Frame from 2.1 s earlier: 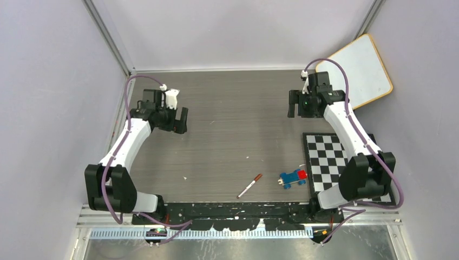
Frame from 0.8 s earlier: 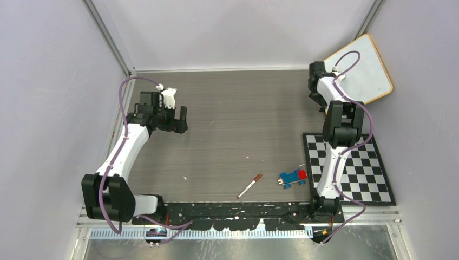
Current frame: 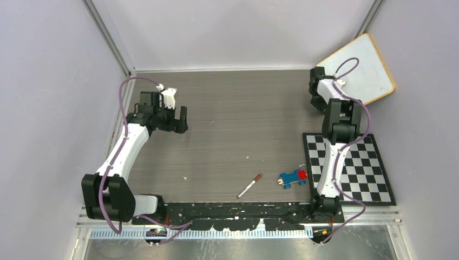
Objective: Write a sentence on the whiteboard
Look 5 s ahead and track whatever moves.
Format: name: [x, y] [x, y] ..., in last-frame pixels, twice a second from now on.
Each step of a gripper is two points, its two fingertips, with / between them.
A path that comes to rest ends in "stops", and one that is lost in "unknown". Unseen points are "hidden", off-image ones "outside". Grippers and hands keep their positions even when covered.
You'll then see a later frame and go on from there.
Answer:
yellow-framed whiteboard: [356, 76] [356, 76] [351, 76] [343, 78] [340, 78] [340, 78] [340, 78] [341, 76] [341, 75] [335, 74] [313, 73]
robot's right gripper: [320, 110]/[325, 113] [323, 112]/[324, 113] [320, 113]/[321, 114] [300, 116]/[301, 116] [296, 120]/[296, 120] [301, 115]/[313, 120] [309, 107]/[319, 114] [309, 111]/[318, 117] [315, 111]/[320, 115] [321, 114]/[322, 115] [307, 114]/[309, 115]

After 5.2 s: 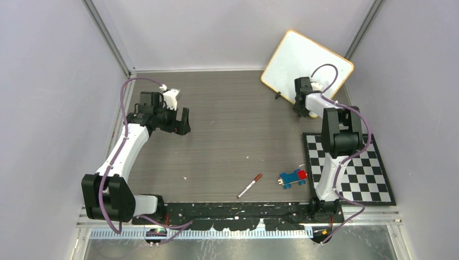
yellow-framed whiteboard: [307, 73] [255, 81] [243, 98] [242, 106] stops
white marker pen: [250, 186] [250, 186] [250, 186] [250, 186] [250, 186] [250, 186] [250, 186] [250, 185] [252, 179] [249, 138] [244, 83]
red marker cap: [258, 177] [258, 177] [258, 177] [258, 177] [258, 177] hidden hidden hidden [263, 176] [253, 143] [239, 96]
robot's left gripper: [172, 124]/[190, 129] [171, 125]/[188, 129] [174, 123]/[190, 128] [177, 119]/[192, 125] [178, 118]/[192, 124] [174, 120]/[188, 122] [161, 117]/[175, 115] [161, 118]/[176, 114] [161, 113]/[175, 110] [166, 103]/[180, 103] [211, 102]/[222, 108]
robot's right gripper: [298, 114]/[301, 115] [270, 118]/[273, 118] [265, 128]/[267, 128] [277, 135]/[279, 134] [275, 146]/[287, 138] [257, 175]/[257, 159] [251, 187]/[247, 173] [249, 189]/[245, 177] [251, 179]/[251, 178] [237, 137]/[237, 136] [244, 80]/[244, 80]

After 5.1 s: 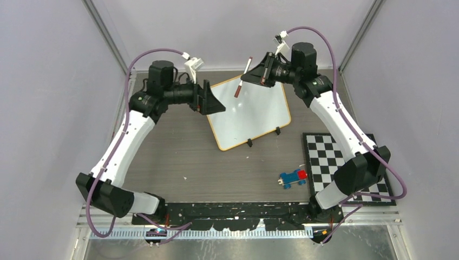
white marker pen: [243, 77] [237, 78] [237, 89] [241, 110] [242, 119] [242, 122] [243, 124] [243, 124] [243, 124] [260, 108] [272, 101]
red marker cap: [237, 91] [231, 91] [228, 102] [229, 120] [227, 127] [227, 130] [228, 132] [228, 132] [228, 133] hidden hidden
robot's left gripper: [216, 102]/[226, 108] [232, 101]/[240, 104] [234, 108]/[235, 109] [231, 130]/[231, 131] [227, 135]/[228, 137] [229, 138]/[229, 140] [230, 140]/[230, 142] [229, 140]/[230, 142] [230, 141]/[230, 143] [215, 141]/[215, 143] [176, 134]/[178, 135]
robot's right gripper: [242, 78]/[242, 79] [234, 82]/[234, 82] [232, 89]/[236, 91] [235, 111]/[238, 113] [231, 126]/[233, 126] [233, 130]/[236, 130] [235, 131]/[236, 131] [233, 129]/[235, 129] [235, 127]/[236, 127] [258, 106]/[259, 106] [270, 97]/[272, 96]

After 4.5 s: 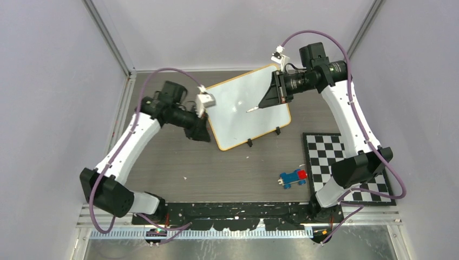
white marker pen: [263, 106] [273, 100] [271, 101] [267, 103] [263, 107] [260, 105] [258, 101] [250, 109] [242, 112] [240, 109] [246, 106]
robot's left gripper: [210, 138]/[211, 139] [175, 136]/[177, 137] [166, 147]/[168, 148] [165, 148]/[169, 150] [167, 140]/[177, 145] [161, 114]/[181, 118] [166, 106]/[185, 108] [185, 109]/[198, 114] [198, 111]/[207, 114] [199, 80]/[208, 85] [218, 84]/[225, 85]
robot's right gripper: [259, 106]/[260, 106] [270, 97]/[272, 97] [269, 98]/[270, 98] [261, 104]/[263, 103] [261, 108]/[262, 107] [254, 107]/[255, 106] [253, 98]/[254, 98] [242, 111]/[243, 109] [237, 115]/[238, 114] [233, 109]/[234, 107] [240, 106]/[242, 105]

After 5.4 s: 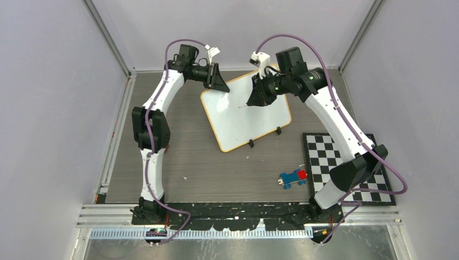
yellow-framed whiteboard: [246, 108] [249, 113] [255, 123] [257, 128] stops
white marker pen: [254, 103] [255, 106] [256, 109] [251, 110] [242, 111] [237, 113] [233, 113] [232, 112] [232, 116] [233, 121] [234, 122]
robot's left gripper: [229, 90]/[230, 90] [232, 96]/[232, 96] [239, 108]/[241, 108] [227, 105]/[230, 105] [222, 107]/[225, 107] stops
robot's right gripper: [248, 104]/[249, 102] [249, 106]/[251, 105] [250, 110]/[251, 109] [247, 114]/[249, 113] [236, 111]/[238, 110] [231, 114]/[233, 113] [227, 114]/[228, 113] [226, 113]/[228, 112] [227, 114]/[228, 113] [229, 124]/[230, 123] [227, 120]/[228, 119]

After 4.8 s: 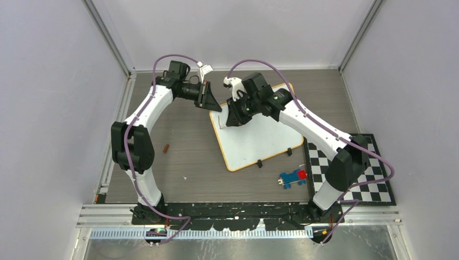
white marker pen: [234, 124] [233, 118] [236, 116] [238, 113] [239, 111] [239, 116] [240, 121] [242, 112] [243, 111] [241, 114] [242, 118]
robot's right gripper: [228, 124]/[229, 123] [227, 118]/[228, 117] [229, 116]/[231, 115] [233, 114]/[234, 113] [233, 111]/[234, 110] [233, 112]/[235, 111] [235, 123]/[236, 122] [237, 111]/[239, 110] [238, 111]/[239, 110] [235, 114]/[237, 113] [237, 118]/[238, 117]

